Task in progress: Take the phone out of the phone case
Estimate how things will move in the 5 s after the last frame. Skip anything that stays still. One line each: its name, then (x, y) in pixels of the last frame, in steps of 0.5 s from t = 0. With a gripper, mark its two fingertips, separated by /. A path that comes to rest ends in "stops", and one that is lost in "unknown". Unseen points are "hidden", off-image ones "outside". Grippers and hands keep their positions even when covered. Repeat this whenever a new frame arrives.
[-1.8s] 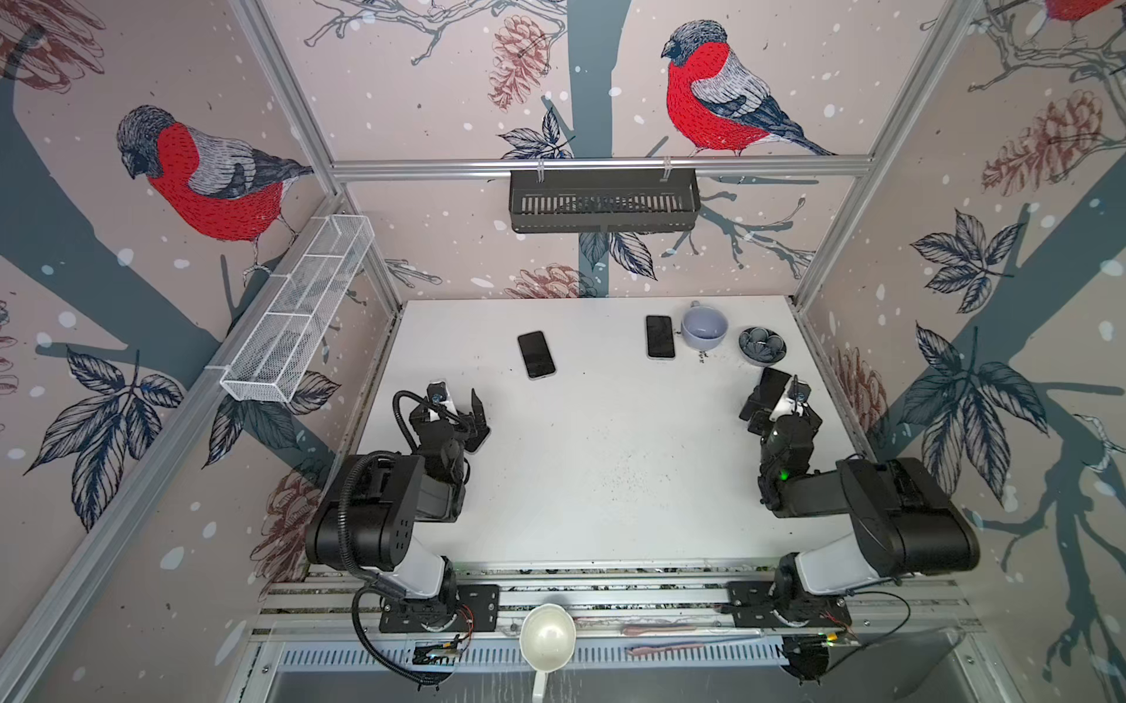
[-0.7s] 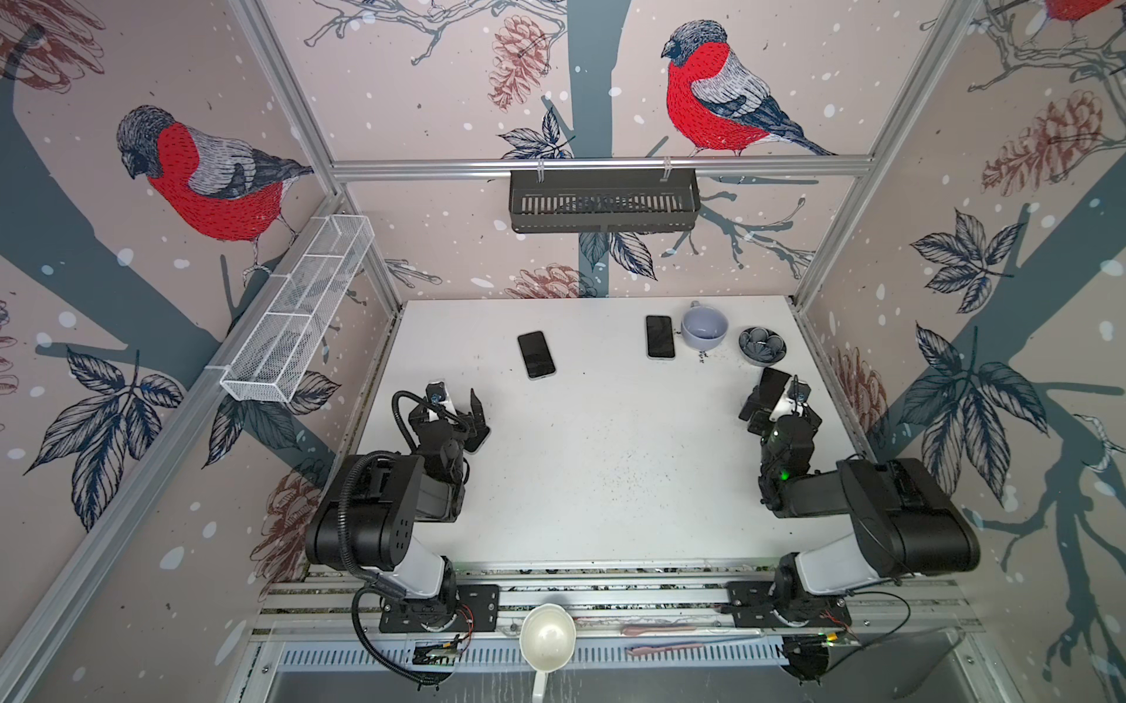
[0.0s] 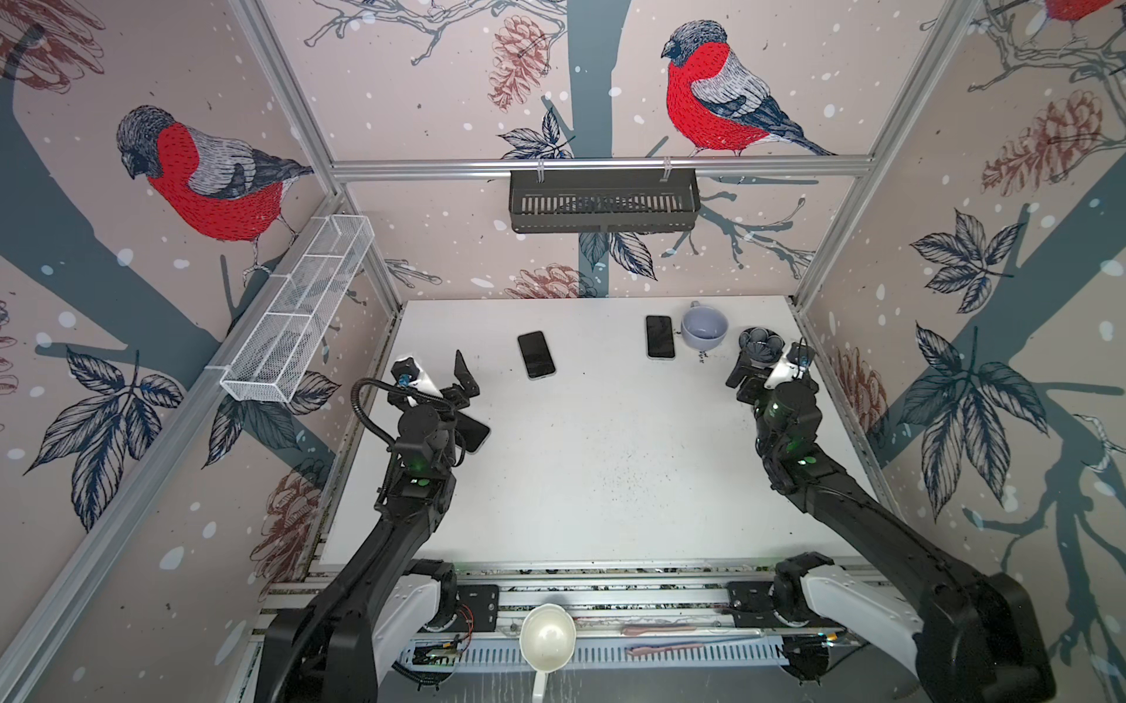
black phone in case: (464, 432) (464, 432) (464, 432) (464, 432) (464, 432) (464, 432) (464, 432) (464, 433) (474, 427) (516, 404) hidden
robot's left gripper: (411, 368)/(458, 353) (426, 405)/(470, 385) (445, 440)/(480, 410) (447, 451)/(475, 417) (452, 451)/(480, 421) (446, 447)/(474, 418) (439, 440)/(463, 414) (442, 440)/(463, 418) (445, 431)/(469, 409) (493, 388)/(524, 376) (517, 373)/(552, 367)
robot's right gripper: (742, 352)/(790, 366) (701, 367)/(746, 368) (679, 398)/(723, 394) (663, 412)/(705, 405) (654, 416)/(695, 408) (648, 422)/(689, 412) (646, 422)/(687, 412) (643, 422)/(684, 412) (623, 423)/(660, 412) (586, 435)/(611, 408) (573, 421)/(588, 397)

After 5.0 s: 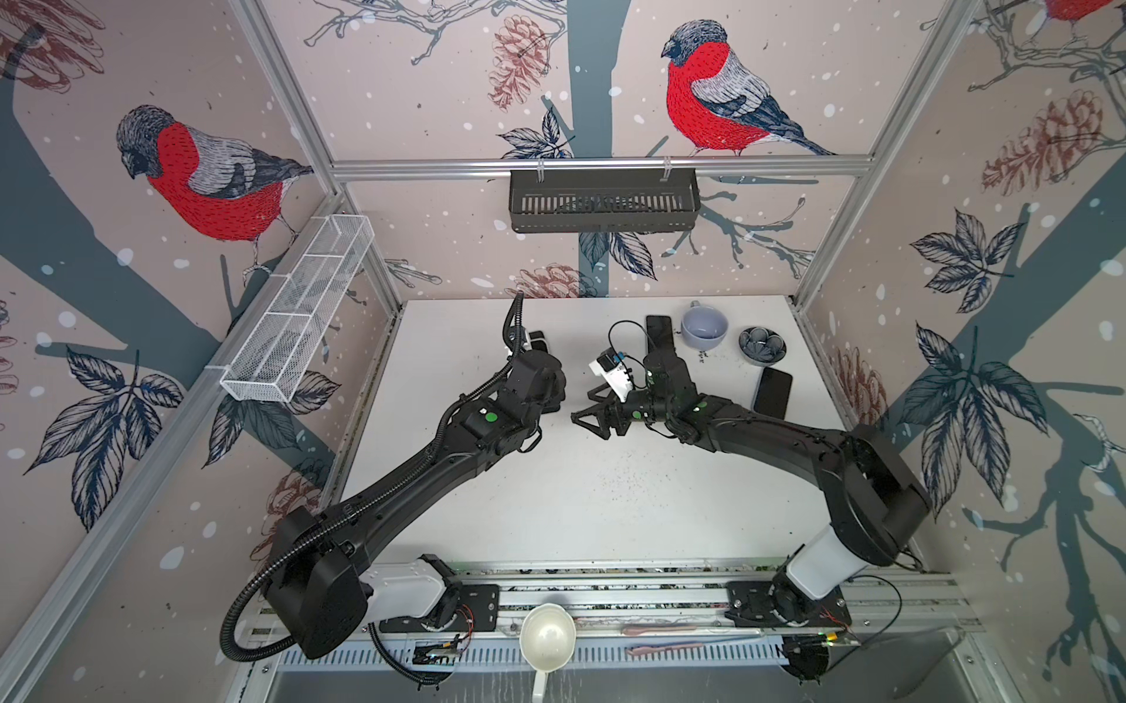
black phone in case: hidden (558, 380) (560, 380) (582, 374) (604, 378) (616, 391) (626, 402) (624, 407) (622, 413) (610, 392) (593, 370)
robot's left gripper: (517, 373)/(552, 367) (528, 379)/(563, 374) (535, 380)/(570, 376) (526, 367)/(574, 363) (532, 343)/(578, 356) (572, 358)/(603, 393) (595, 369)/(611, 398) (608, 388)/(614, 405) (615, 400)/(616, 404) (600, 383)/(603, 386) (576, 352)/(580, 352)
robot's right gripper: (572, 419)/(587, 397) (561, 410)/(570, 396) (561, 408)/(564, 404) (578, 405)/(580, 402) (628, 390)/(630, 386) (633, 403)/(634, 399) (633, 421)/(633, 416) (629, 424)/(629, 419) (627, 433)/(627, 428) (626, 420)/(636, 384) (651, 368)/(678, 349)

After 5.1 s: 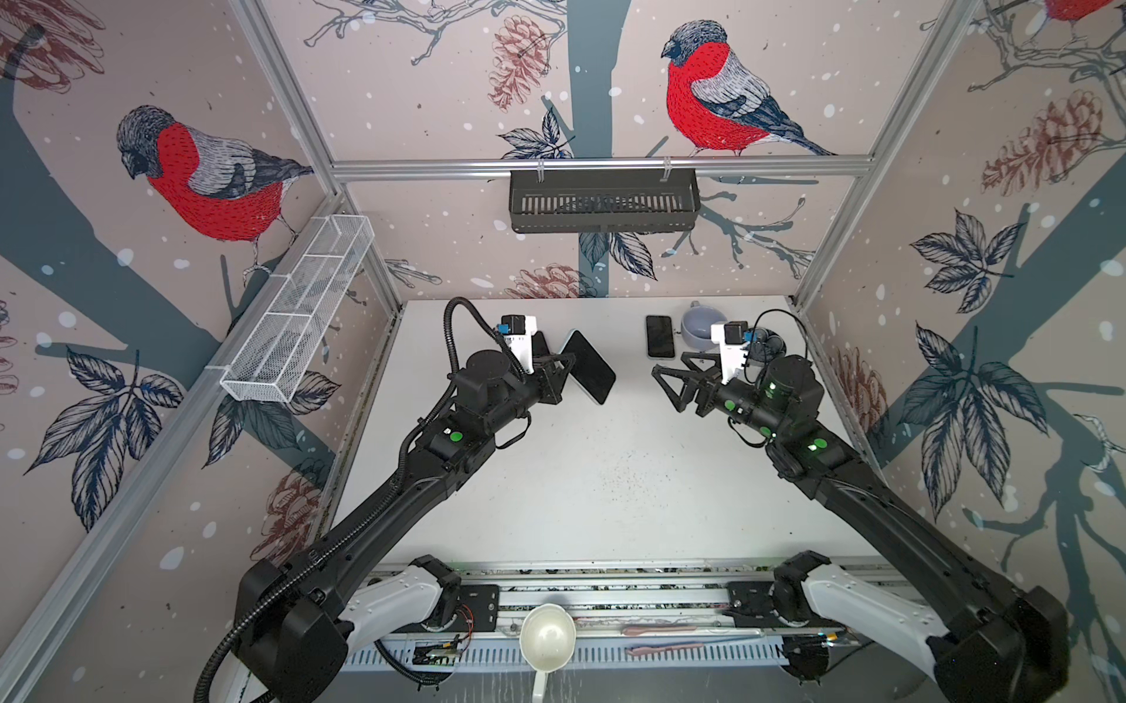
black phone in case: (589, 366) (581, 378) (588, 384) (596, 390) (605, 394) (610, 395) (612, 395) (614, 395) (624, 394) stops
robot's left gripper: (570, 356)/(574, 356) (557, 374)/(559, 372) (556, 381)/(557, 379) (569, 391)/(569, 389) (580, 396)/(580, 395) (584, 398)/(584, 396) (585, 399)/(584, 397) (587, 398)/(586, 396) (603, 391)/(603, 389) stops
robot's right gripper: (654, 370)/(681, 356) (662, 409)/(683, 406) (664, 412)/(683, 412) (643, 424)/(652, 426) (637, 421)/(642, 421) (639, 421)/(641, 420) (640, 421)/(641, 421) (641, 421)/(641, 421) (636, 434)/(636, 433) (645, 438)/(660, 415) (659, 432)/(672, 413)

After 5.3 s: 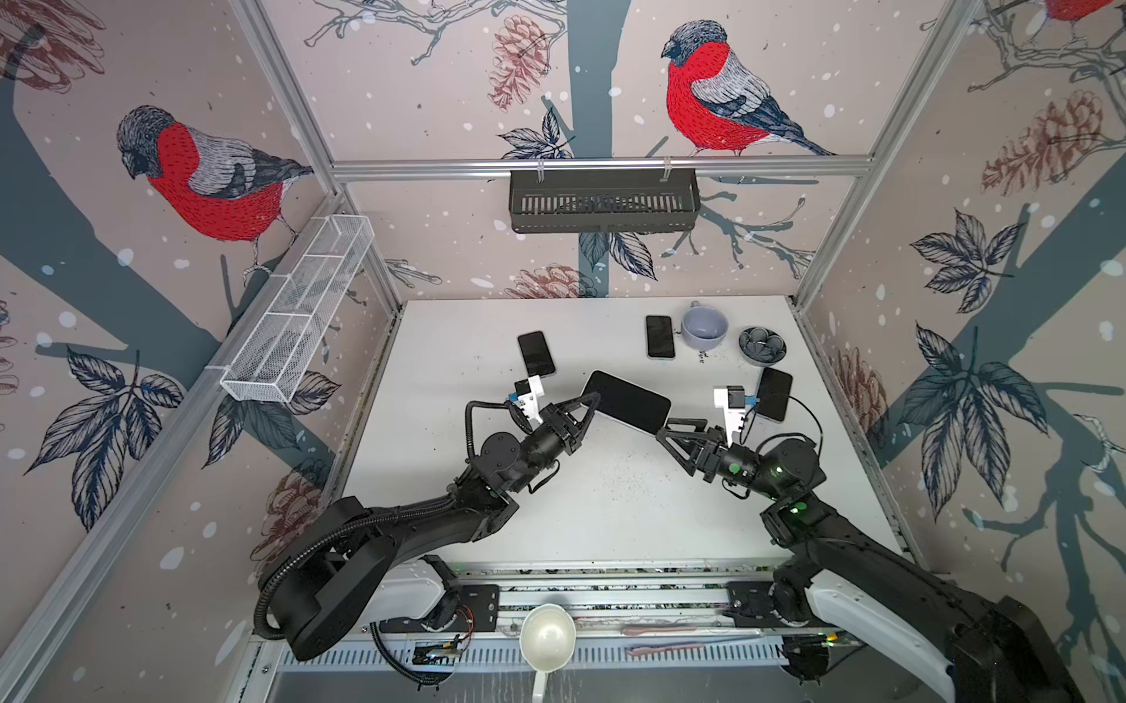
black phone in case: (626, 401) (626, 401) (625, 401) (625, 402) (624, 401) (621, 401) (602, 391) (588, 401) (579, 427) (576, 444) (578, 451)
robot's left gripper: (598, 397)/(598, 395) (597, 395)/(597, 393) (596, 397)/(596, 395) (596, 398)/(595, 396) (596, 396)/(596, 395) (594, 390)/(595, 388) (574, 371)/(575, 370) (573, 378)/(575, 379) (569, 408)/(571, 411) (569, 428)/(571, 432) (570, 433)/(571, 437)
robot's right gripper: (658, 434)/(660, 422) (654, 442)/(654, 433) (651, 436)/(650, 431) (652, 433)/(651, 430) (652, 435)/(652, 434) (645, 445)/(646, 443) (668, 442)/(688, 419) (657, 425)/(683, 404) (638, 430)/(665, 398) (614, 453)/(628, 409) (613, 468)/(619, 423)

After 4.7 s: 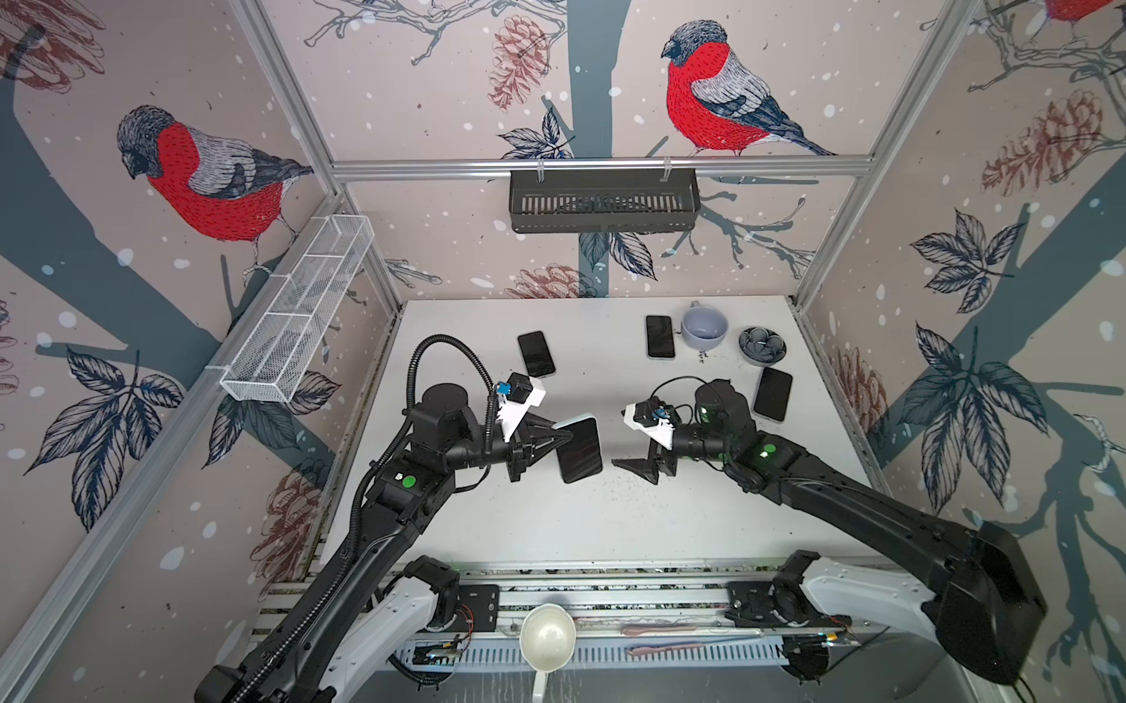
black phone in case: (577, 448) (579, 453) (578, 455) (577, 455) (577, 455) (577, 455) (579, 452) (572, 459) (573, 440) (578, 417) (575, 402)
robot's left gripper: (569, 430)/(571, 434) (570, 434)/(571, 439) (569, 437)/(571, 442) (569, 437)/(571, 441) (569, 437)/(571, 441) (570, 437)/(571, 441) (579, 431)/(580, 436) (581, 433)/(582, 437) (575, 420)/(576, 424) (564, 379)/(565, 380) (551, 374)/(551, 372)
robot's right gripper: (613, 462)/(622, 415) (608, 472)/(611, 427) (604, 480)/(602, 438) (602, 486)/(599, 453) (598, 483)/(596, 462) (596, 481)/(594, 473) (588, 480)/(587, 475) (575, 472)/(574, 467) (590, 465)/(593, 434) (640, 420)/(670, 392) (634, 443)/(645, 431)

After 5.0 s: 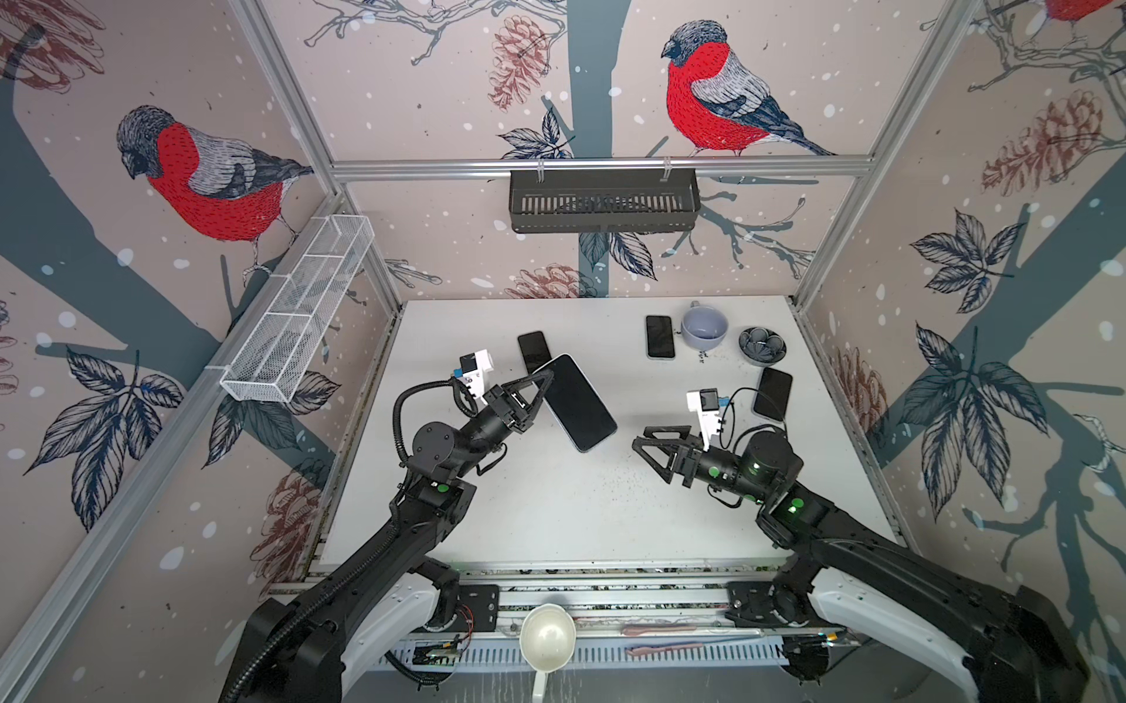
black phone in case: (575, 402) (580, 404) (585, 406) (590, 412) (597, 420) (604, 429) (618, 439) (633, 450) (637, 457) hidden (630, 462)
robot's left gripper: (551, 374)/(551, 372) (555, 378)/(554, 377) (562, 378)/(561, 377) (564, 381)/(564, 380) (571, 390)/(570, 389) (578, 405)/(580, 397) (577, 403)/(603, 395) (607, 440)/(646, 460) (625, 450)/(655, 472) (629, 446)/(647, 459) (630, 448)/(632, 450)
robot's right gripper: (634, 443)/(645, 431) (617, 449)/(622, 437) (613, 448)/(617, 437) (617, 442)/(620, 434) (620, 439)/(620, 436) (626, 445)/(626, 445) (649, 455)/(649, 456) (653, 458)/(654, 459) stops

